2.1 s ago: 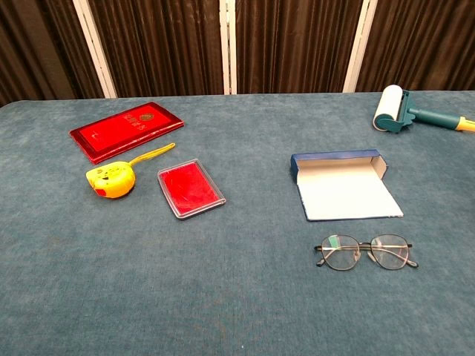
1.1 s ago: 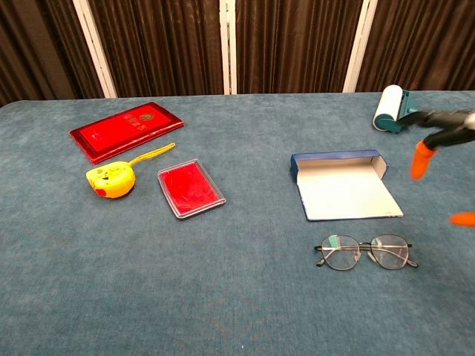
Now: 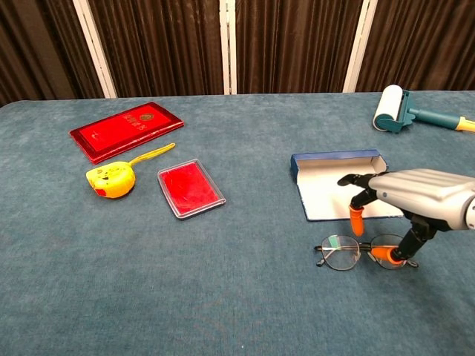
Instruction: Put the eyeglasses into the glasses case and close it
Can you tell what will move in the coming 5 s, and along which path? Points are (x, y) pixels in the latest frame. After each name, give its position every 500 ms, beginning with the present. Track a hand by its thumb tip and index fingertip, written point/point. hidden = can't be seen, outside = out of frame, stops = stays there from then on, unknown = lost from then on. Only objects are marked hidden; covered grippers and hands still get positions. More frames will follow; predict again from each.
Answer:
wire-frame eyeglasses: (366, 252) (366, 252) (367, 252) (360, 220) (361, 171) (349, 169) (344, 172) (344, 172) (342, 171) (339, 168) (339, 168)
right five-fingered robot hand: (373, 252)/(358, 234) (367, 254)/(357, 239) (364, 248)/(364, 243) (361, 216)/(360, 211) (359, 169)/(358, 165) (346, 165)/(346, 161) (350, 173)/(328, 125) (357, 179)/(330, 119) (350, 177)/(326, 120) (347, 165)/(327, 108) (361, 179)/(325, 110)

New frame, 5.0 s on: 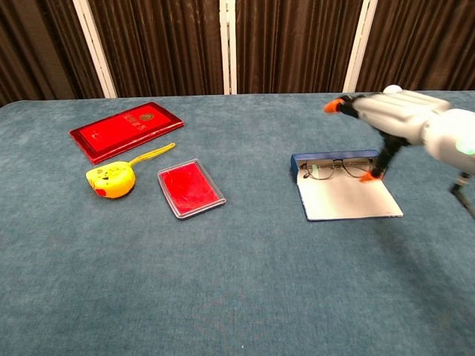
wire-frame eyeglasses: (339, 168) (339, 168) (339, 168) (339, 168) (339, 168) (338, 167) (338, 166) (333, 156) (330, 153) (330, 154) (328, 182)
blue glasses case: (345, 185) (345, 185) (345, 185) (345, 185) (344, 184) (344, 183) (343, 182) (339, 168) (335, 157) (335, 158) (332, 182)
right five-fingered robot hand: (361, 179)/(325, 110) (372, 208)/(327, 138) (362, 217)/(318, 149) (357, 220)/(314, 154) (355, 221)/(313, 159) (354, 222)/(320, 177) (353, 220)/(324, 178) (350, 197)/(327, 168) (344, 174)/(326, 148) (339, 174)/(335, 169) (347, 181)/(337, 174)

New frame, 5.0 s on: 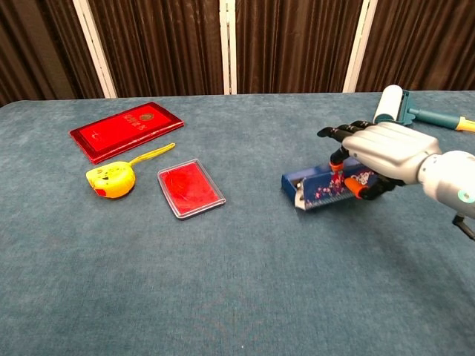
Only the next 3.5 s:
wire-frame eyeglasses: (328, 182) (347, 222) (335, 229) hidden hidden hidden hidden hidden
blue glasses case: (332, 182) (348, 221) (337, 228) stops
right five-fingered robot hand: (347, 181)/(337, 174) (367, 209)/(353, 203) (351, 213)/(325, 198) (359, 227)/(287, 171) (372, 240)/(291, 181) (362, 248)/(289, 203) (355, 242)/(304, 210) (375, 245)/(292, 192)

